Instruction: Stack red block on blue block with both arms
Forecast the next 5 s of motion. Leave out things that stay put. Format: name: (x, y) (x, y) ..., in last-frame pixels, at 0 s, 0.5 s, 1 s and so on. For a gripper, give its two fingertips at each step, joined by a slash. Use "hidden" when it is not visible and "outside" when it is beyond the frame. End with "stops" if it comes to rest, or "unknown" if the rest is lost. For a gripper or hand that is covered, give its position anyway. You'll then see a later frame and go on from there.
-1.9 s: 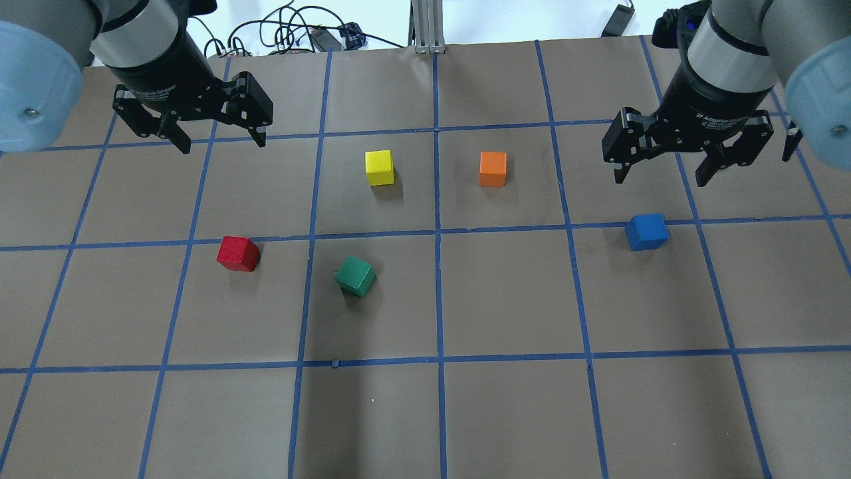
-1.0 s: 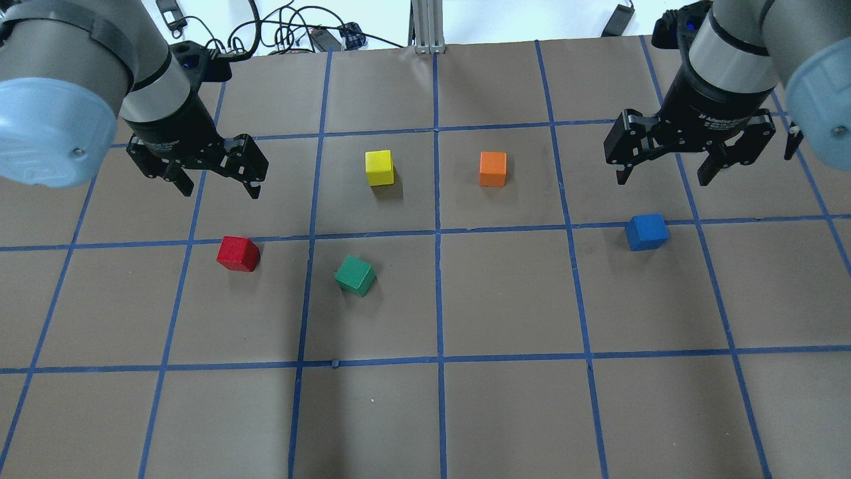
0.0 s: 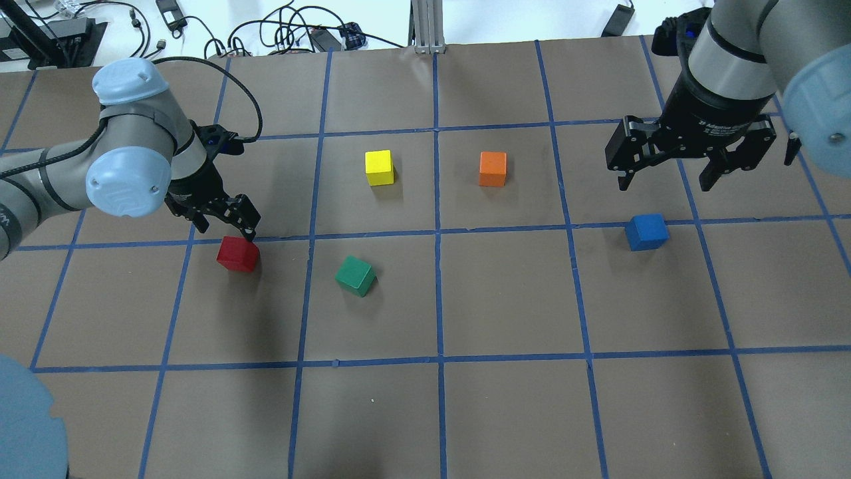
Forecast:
red block: (238, 254) (236, 251) (242, 232) (318, 218) (394, 204) (430, 204) (439, 215) stops
robot's left gripper: (207, 229)/(251, 237) (217, 251)/(256, 259) (231, 225)/(256, 229) (307, 174)/(335, 173) (400, 186)/(428, 184) (418, 210)/(445, 208) (404, 197)/(451, 194) (338, 129)/(395, 128) (220, 99)/(288, 104) (210, 124)/(277, 129) (181, 142)/(249, 147)
robot's right gripper: (625, 184)/(700, 185) (625, 185)/(700, 185) (625, 185)/(700, 186) (625, 185)/(700, 186) (625, 185)/(700, 186) (626, 186)/(701, 186) (624, 188)/(699, 189) (612, 194)/(683, 196) (556, 183)/(619, 187) (477, 175)/(531, 186) (436, 178)/(485, 188)

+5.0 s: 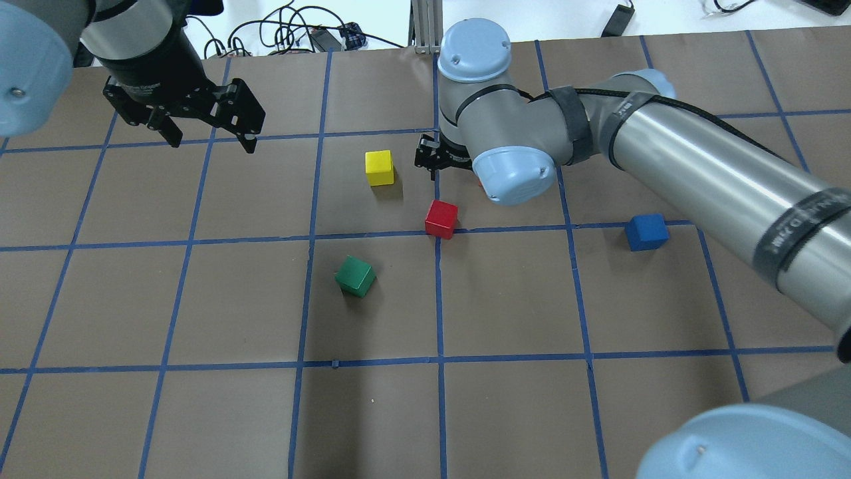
red block: (441, 218) (443, 220) (444, 222) (445, 221) (479, 201) (564, 185) (638, 200) (667, 206) (667, 209) (663, 212) (660, 214)
robot's right gripper: (439, 177)/(488, 187) (424, 199)/(470, 207) (423, 215)/(466, 223) (435, 226)/(461, 231) (462, 206)/(491, 210) (546, 195)/(580, 196) (629, 211)/(661, 209) (654, 214)/(685, 209) (649, 210)/(679, 205) (645, 212)/(674, 208) (644, 222)/(673, 217)

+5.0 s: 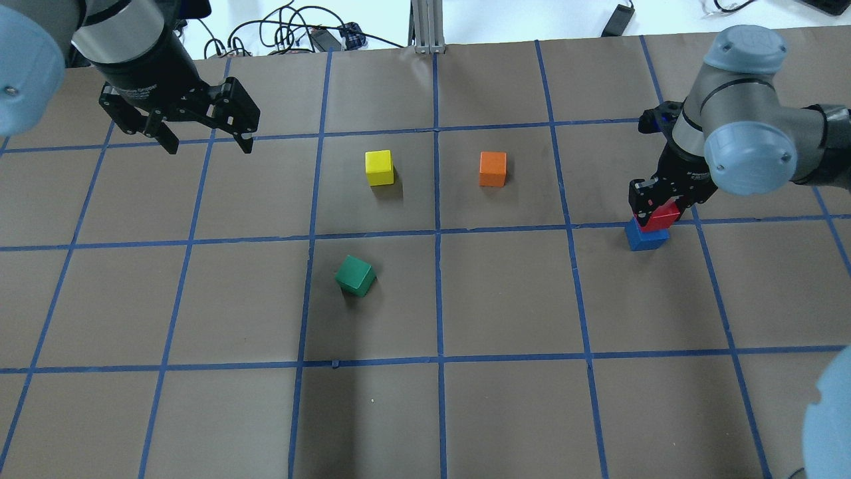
robot's right gripper: (644, 221)/(673, 217) (651, 223)/(680, 219) (649, 224)/(678, 221) (649, 226)/(678, 222) (646, 226)/(685, 221) (645, 219)/(696, 212) (675, 199)/(738, 193) (631, 202)/(701, 197) (607, 202)/(681, 202) (626, 203)/(704, 206) (626, 201)/(704, 205)

